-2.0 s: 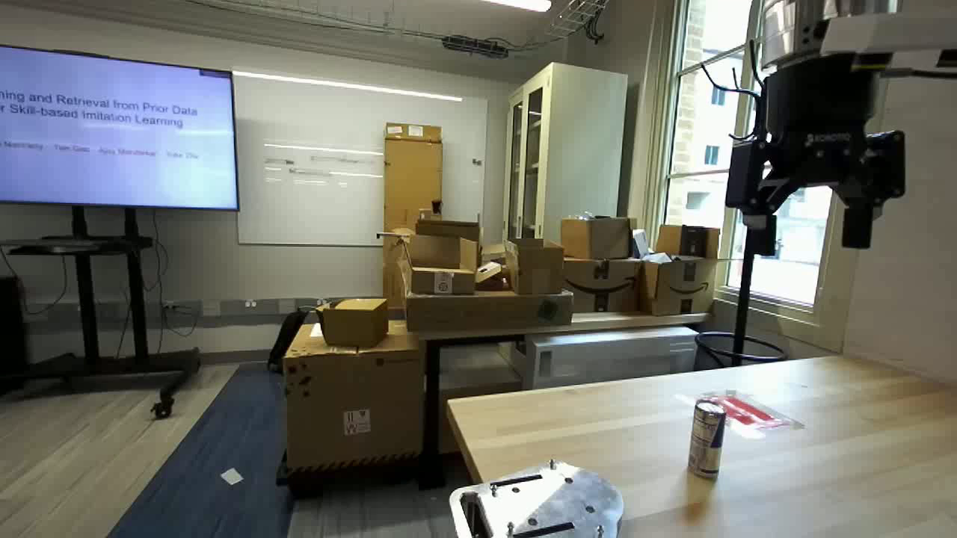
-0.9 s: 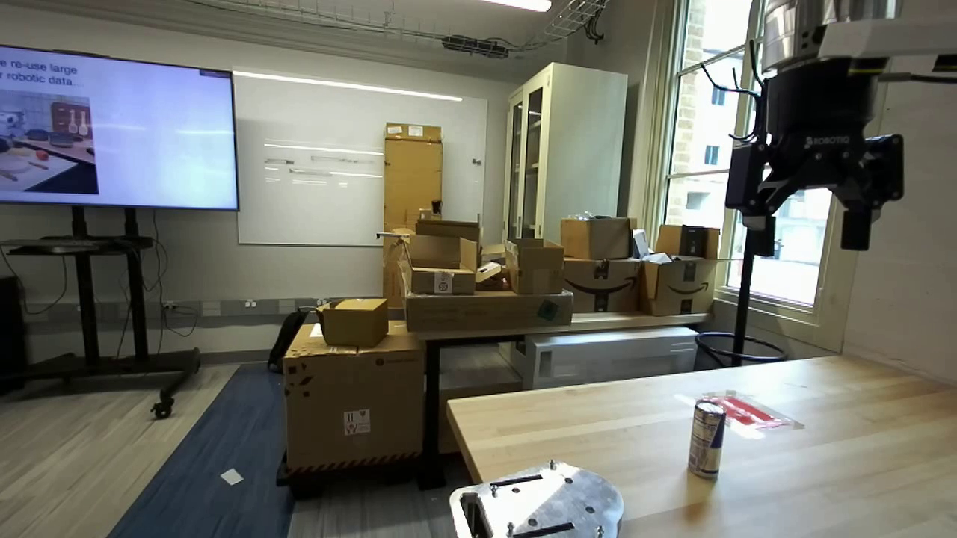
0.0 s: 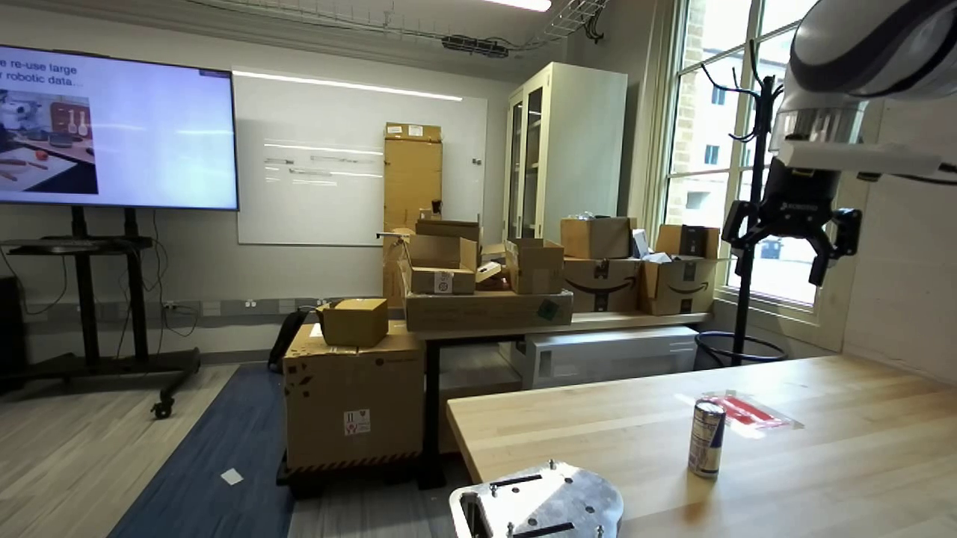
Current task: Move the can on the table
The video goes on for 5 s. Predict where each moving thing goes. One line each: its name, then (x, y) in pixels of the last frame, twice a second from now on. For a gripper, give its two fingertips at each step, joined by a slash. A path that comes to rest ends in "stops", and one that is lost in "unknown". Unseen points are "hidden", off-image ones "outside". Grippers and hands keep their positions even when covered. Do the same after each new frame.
gripper: (810, 283)/(743, 276) (775, 330)/(716, 325) (762, 357)/(708, 354) (748, 375)/(698, 372) (737, 383)/(690, 378) (736, 395)/(690, 391) (733, 415)/(686, 411) (735, 425)/(688, 421) (733, 427)/(686, 424) (726, 426)/(682, 423) (718, 429)/(690, 426)

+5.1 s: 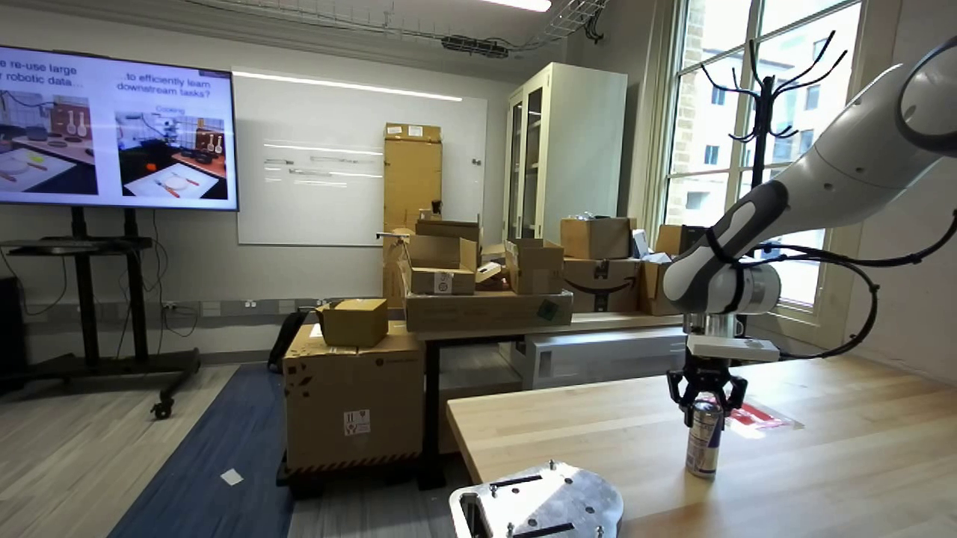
blue and silver drink can: (704, 439) (701, 418) (665, 412) (626, 407) (585, 417) (555, 432) (548, 450) (546, 461) stops
gripper: (718, 429)/(690, 427) (717, 409)/(688, 407) (684, 376)/(655, 375) (641, 385)/(612, 386) (597, 399)/(569, 402) (567, 413)/(541, 417) (559, 444)/(532, 449) (563, 441)/(527, 448) (570, 414)/(523, 422) (629, 361)/(578, 362) (705, 325)/(651, 320)

